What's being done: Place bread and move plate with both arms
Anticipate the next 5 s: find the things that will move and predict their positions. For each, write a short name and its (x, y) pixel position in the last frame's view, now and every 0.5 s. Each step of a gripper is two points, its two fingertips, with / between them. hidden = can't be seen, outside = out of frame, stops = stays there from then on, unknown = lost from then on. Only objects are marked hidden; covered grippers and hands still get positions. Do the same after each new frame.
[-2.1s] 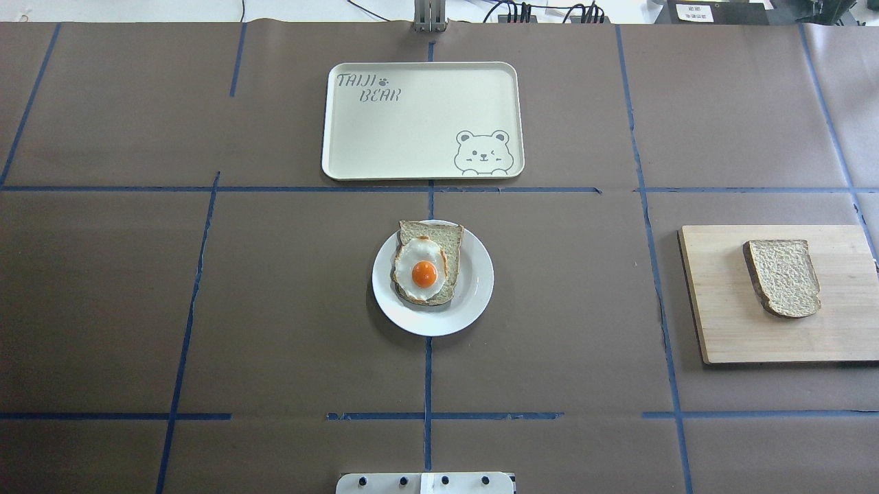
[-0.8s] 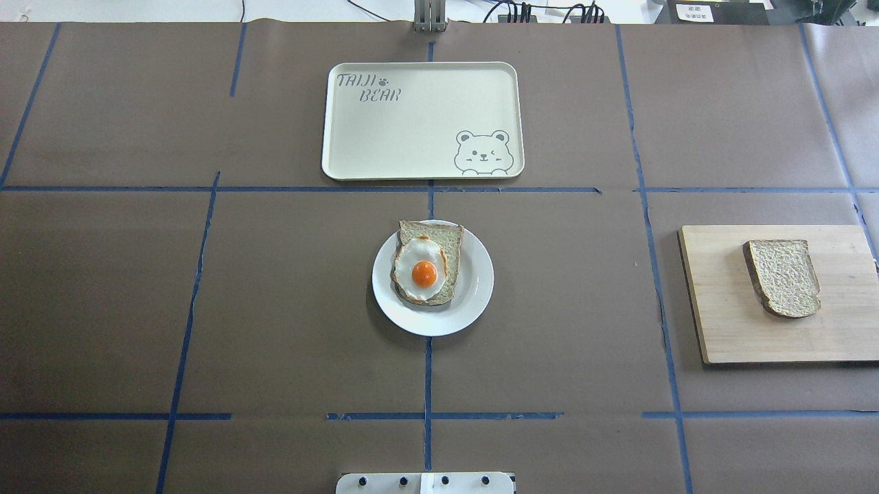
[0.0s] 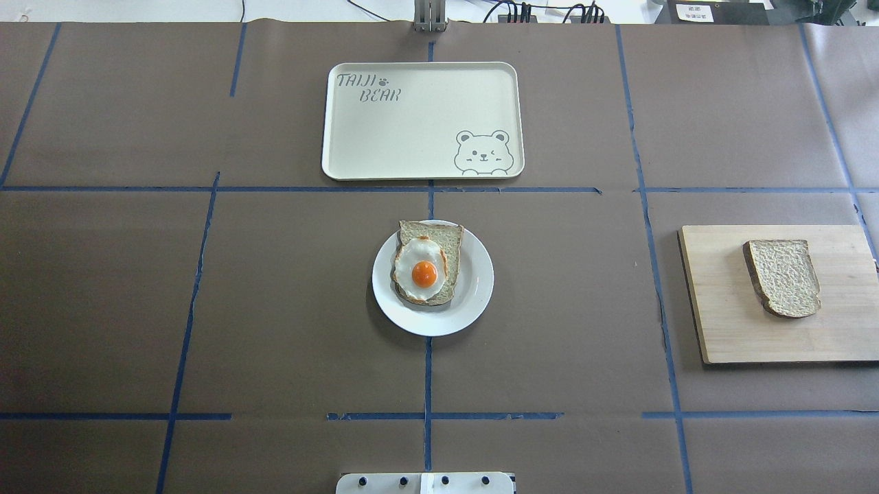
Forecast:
plain bread slice: (783, 277) (783, 277) (783, 277) (783, 277) (783, 277) (784, 277) (785, 277) (784, 276) (777, 272) (778, 241) (706, 184)
robot's right gripper: outside (855, 242)/outside (813, 263)/(861, 264) (797, 273)/(839, 273) (796, 276)/(831, 276) (796, 273)/(821, 273) (803, 274)/(812, 274) (808, 275)/(811, 275) (807, 267)/(809, 267) (816, 235)/(818, 235) (739, 178)/(741, 179)

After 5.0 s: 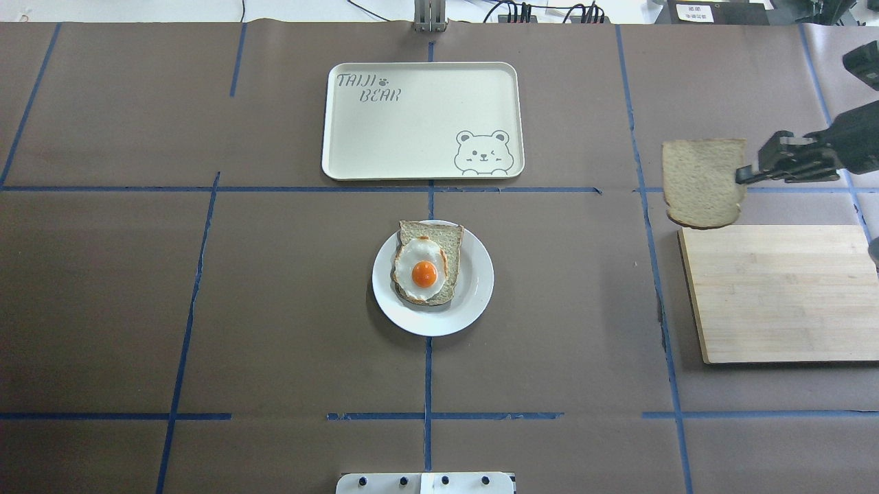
plain bread slice: (705, 182) (531, 186) (442, 246) (426, 264) (428, 268) stops
robot's left gripper: outside outside outside outside outside outside outside outside (24, 167)/(62, 150) (174, 190)/(209, 167) (283, 233)/(311, 212)
robot's right gripper: (736, 177)/(737, 178) (558, 178)/(559, 179) (462, 254)/(463, 254) (445, 268)/(446, 269) (453, 271)/(455, 271) (443, 264)/(467, 269) (460, 223)/(507, 236) (542, 183)/(597, 189) (637, 163)/(695, 159) (720, 152)/(778, 144) (776, 148)/(832, 138)

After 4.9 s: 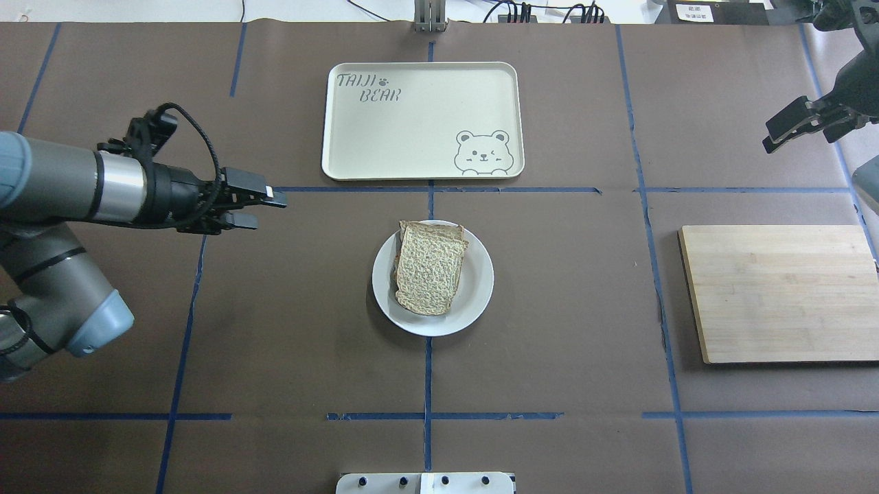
plain bread slice: (430, 270) (430, 270) (430, 270) (430, 270) (430, 270) (430, 270) (437, 269) (443, 237) (446, 184) (429, 131) (424, 110)
white round plate: (433, 277) (433, 277) (433, 277) (433, 277) (433, 277) (433, 277) (436, 275) (440, 244) (443, 193) (429, 139) (423, 118)
bread slice with fried egg: (427, 263) (427, 263) (427, 263) (427, 263) (427, 263) (427, 263) (431, 262) (432, 231) (431, 181) (414, 129) (407, 110)
robot's left gripper: (257, 223)/(287, 200) (336, 261)/(358, 247) (358, 271)/(373, 262) (367, 276)/(379, 269) (376, 286)/(388, 279) (388, 297)/(400, 290) (394, 295)/(400, 291) (409, 270)/(410, 269) (407, 216)/(408, 214) (396, 150)/(397, 148) (400, 135)/(401, 133)
robot's right gripper: (767, 148)/(823, 138) (785, 151)/(841, 140) (786, 151)/(842, 139) (787, 151)/(842, 140) (787, 152)/(843, 140) (787, 152)/(843, 141) (788, 151)/(844, 141) (802, 150)/(858, 142) (827, 151)/outside (863, 160)/outside outside

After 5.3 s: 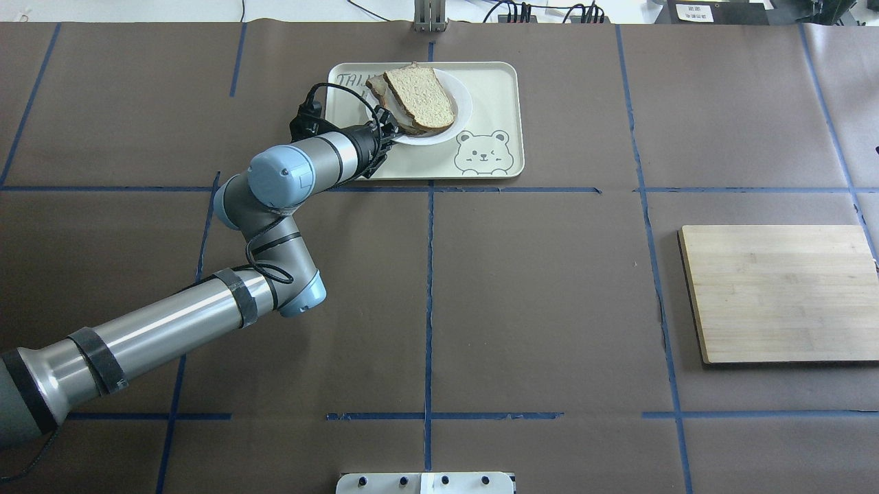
robot's left gripper: (399, 137)/(401, 133) (336, 139)/(355, 105) (190, 92)/(228, 58) outside/(39, 50) outside outside outside outside stops

